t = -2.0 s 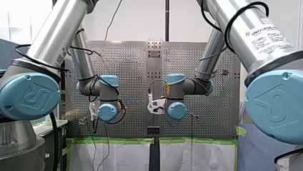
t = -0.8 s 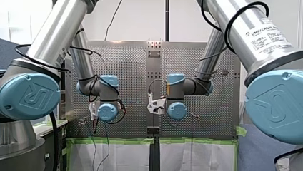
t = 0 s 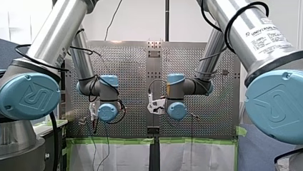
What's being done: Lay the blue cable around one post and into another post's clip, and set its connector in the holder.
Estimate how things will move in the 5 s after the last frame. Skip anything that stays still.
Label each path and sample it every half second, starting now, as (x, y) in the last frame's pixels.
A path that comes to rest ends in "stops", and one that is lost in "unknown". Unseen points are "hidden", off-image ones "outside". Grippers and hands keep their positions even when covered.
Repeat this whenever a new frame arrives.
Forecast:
blue cable: (107, 132) (107, 132) (107, 132) (107, 132) (107, 132) (107, 133) (107, 135) (107, 137) (107, 137) (109, 132) (112, 124)
robot's left gripper: (119, 104) (119, 104) (119, 104) (119, 104) (119, 104) (119, 104) (118, 113) (118, 113) (118, 113) (119, 107) (119, 94)
robot's right gripper: (164, 101) (164, 101) (164, 101) (164, 101) (164, 101) (165, 101) (165, 101) (165, 108) (165, 111) (165, 102) (162, 79)

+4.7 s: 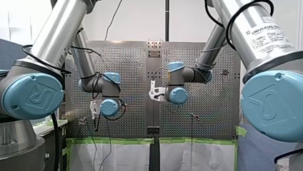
blue cable: (110, 129) (113, 120) (110, 111) (106, 98) (100, 93) (94, 89) (89, 88) (88, 89) (87, 90) (87, 92) (87, 95)
robot's left gripper: (118, 103) (118, 89) (115, 77) (109, 63) (101, 51) (88, 33) (84, 36) (82, 41) (83, 37) (85, 39) (83, 45)
robot's right gripper: (163, 93) (161, 71) (160, 55) (155, 45) (149, 46) (147, 43) (145, 41) (142, 43) (139, 46) (139, 47) (139, 42)

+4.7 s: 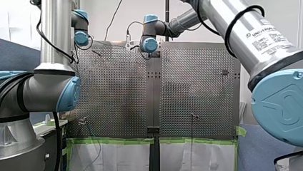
blue cable: (87, 94) (88, 96) (88, 98) (89, 101) (90, 102) (91, 103) (93, 103) (96, 103) (100, 100) (106, 96) (112, 94)
robot's left gripper: (84, 42) (84, 47) (85, 55) (86, 57) (85, 59) (87, 59) (88, 62) (89, 62) stops
robot's right gripper: (139, 47) (141, 40) (143, 47) (147, 55) (151, 60) (154, 64) (160, 73) (168, 79) (177, 85) (194, 91) (208, 101)

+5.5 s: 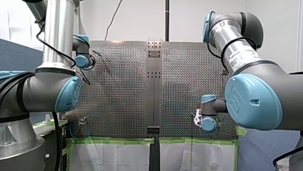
blue cable: (116, 95) (119, 96) (122, 95) (125, 95) (127, 96) (126, 96) (125, 99) stops
robot's right gripper: (216, 122) (218, 129) (223, 124) (231, 127) (229, 134) (229, 132) (224, 129) (223, 130) (223, 130) stops

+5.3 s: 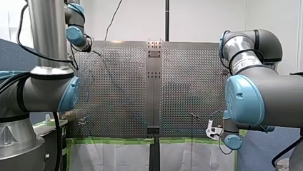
robot's left gripper: (87, 48) (89, 31) (99, 35) (105, 34) (101, 43) (94, 44) (87, 45) (87, 41) (87, 41) (89, 41) (100, 49)

